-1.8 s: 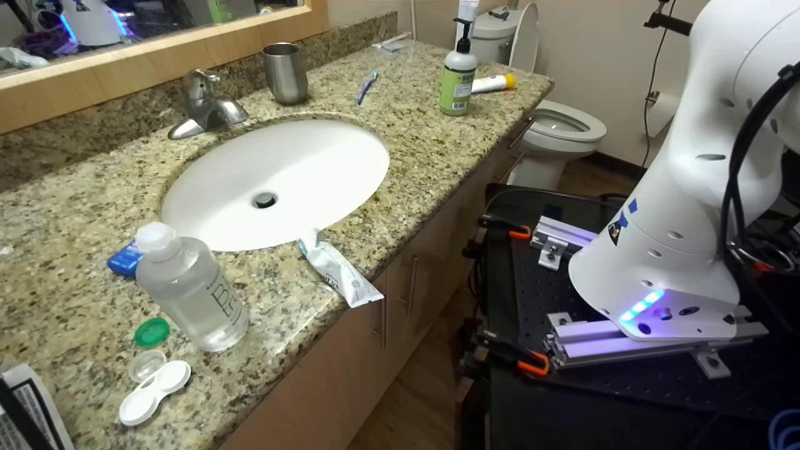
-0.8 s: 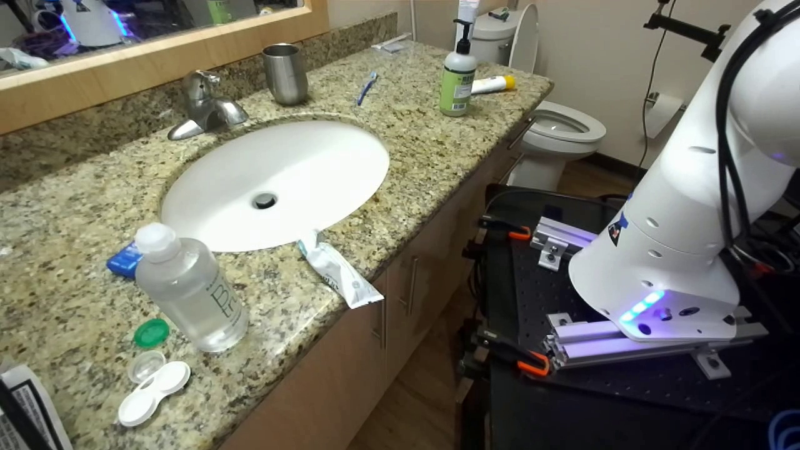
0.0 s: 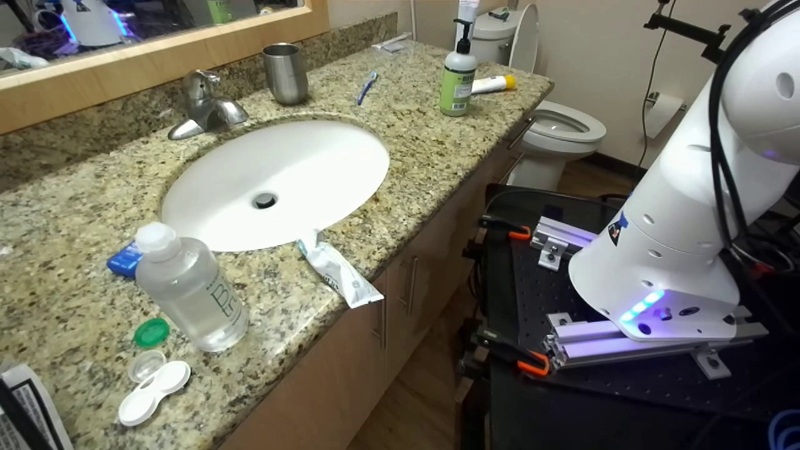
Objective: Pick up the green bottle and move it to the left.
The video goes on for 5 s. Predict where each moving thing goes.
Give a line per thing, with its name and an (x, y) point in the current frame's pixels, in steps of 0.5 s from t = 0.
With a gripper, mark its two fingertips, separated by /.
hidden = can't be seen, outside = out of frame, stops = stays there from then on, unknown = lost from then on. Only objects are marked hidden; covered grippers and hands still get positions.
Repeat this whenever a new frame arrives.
black two-finger gripper: outside outside (442, 21)/(485, 26) (444, 33)/(485, 34) (447, 47)/(484, 43) (449, 44)/(479, 42) (454, 44)/(475, 43) (463, 42)/(474, 41) (445, 17)/(453, 20) outside outside

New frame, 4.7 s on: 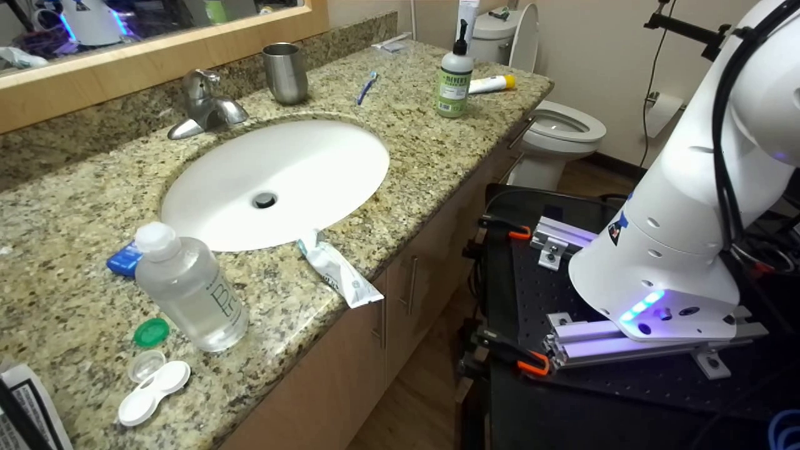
green soap pump bottle: (455, 80) (455, 80) (455, 80) (455, 80) (455, 80) (456, 79) (457, 78) (459, 78) (449, 59) (435, 34) (421, 8)
black two-finger gripper: outside outside (458, 5)/(505, 14) (444, 23)/(491, 30) (443, 40)/(489, 45) (448, 48)/(486, 51) (453, 48)/(478, 50) (457, 48)/(471, 50) (450, 29)/(462, 31) outside outside

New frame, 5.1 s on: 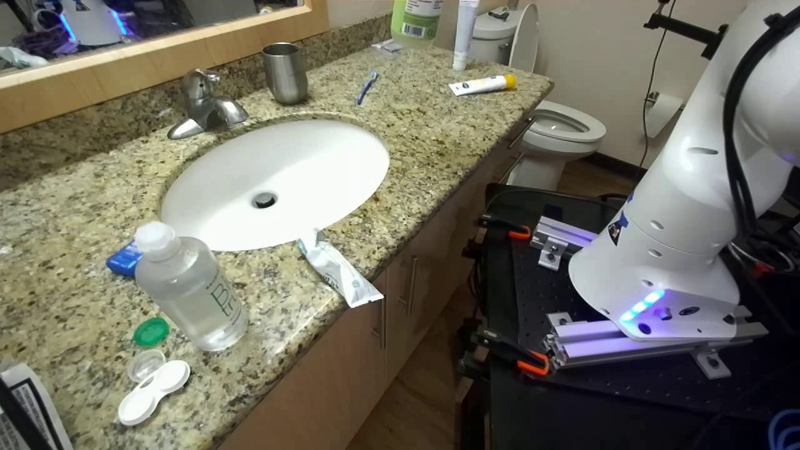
green soap pump bottle: (419, 5) (326, 27) (297, 32) (245, 41) (143, 27) (186, 20) (172, 30) (120, 61) (112, 86) (92, 113) (101, 118)
black two-finger gripper: outside outside outside (238, 3)/(256, 4) outside outside outside (84, 15)/(109, 13) (76, 45)/(101, 40) (55, 77)/(81, 70) (66, 85)/(91, 79)

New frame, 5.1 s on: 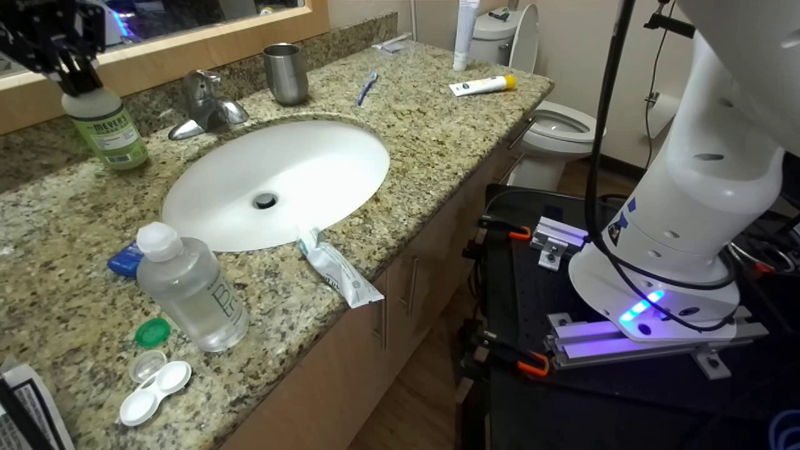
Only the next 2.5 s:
green soap pump bottle: (104, 119) (116, 111) (132, 111) (135, 111) stops
black two-finger gripper: (69, 87)/(94, 81) (84, 81)/(107, 75) (100, 81)/(124, 76) outside outside outside

